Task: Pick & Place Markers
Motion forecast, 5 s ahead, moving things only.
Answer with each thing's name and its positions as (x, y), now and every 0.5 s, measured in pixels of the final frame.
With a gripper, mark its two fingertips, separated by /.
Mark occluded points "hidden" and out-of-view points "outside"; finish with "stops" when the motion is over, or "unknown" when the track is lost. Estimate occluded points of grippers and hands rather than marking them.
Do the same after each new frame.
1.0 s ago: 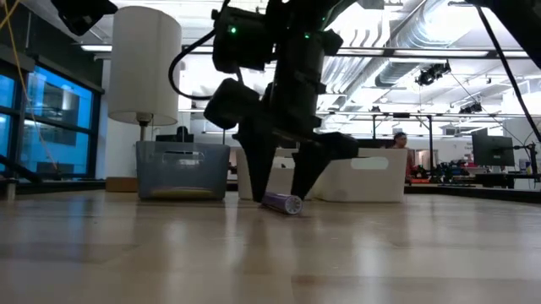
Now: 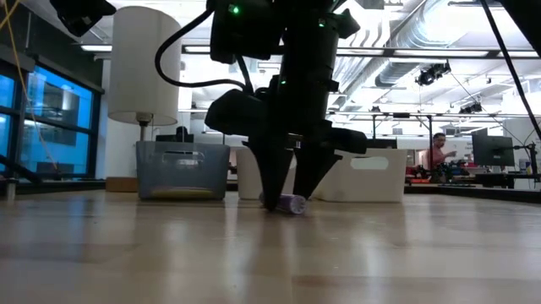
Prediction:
purple marker: (281, 203) (288, 194) (295, 180) (307, 105) (328, 101) (348, 97) (360, 116) hidden hidden hidden hidden
robot's right gripper: (281, 244)/(304, 240) (287, 242)/(302, 240) (291, 192)/(301, 192) (298, 115)/(308, 119) (344, 58)/(353, 60) (350, 86)/(358, 86) (358, 126)/(366, 125) (352, 158)/(360, 158) (338, 167)/(345, 168) stops

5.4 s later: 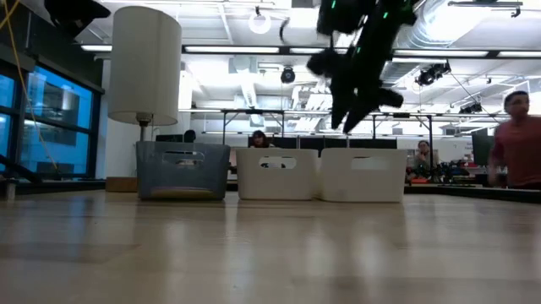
robot's left gripper: (109, 12)/outside (111, 30)/(98, 5) (115, 37)/(97, 8) (118, 42)/(104, 15) (128, 64)/(119, 38) (142, 83)/(136, 61) (148, 90)/(144, 75) stops
robot's right gripper: (332, 134)/(342, 138) (355, 103)/(364, 112) (365, 50)/(368, 64) (396, 42)/(395, 56) (414, 40)/(412, 54) (418, 55)/(416, 67) (417, 63)/(416, 71) (417, 90)/(416, 93) (420, 85)/(417, 89) stops

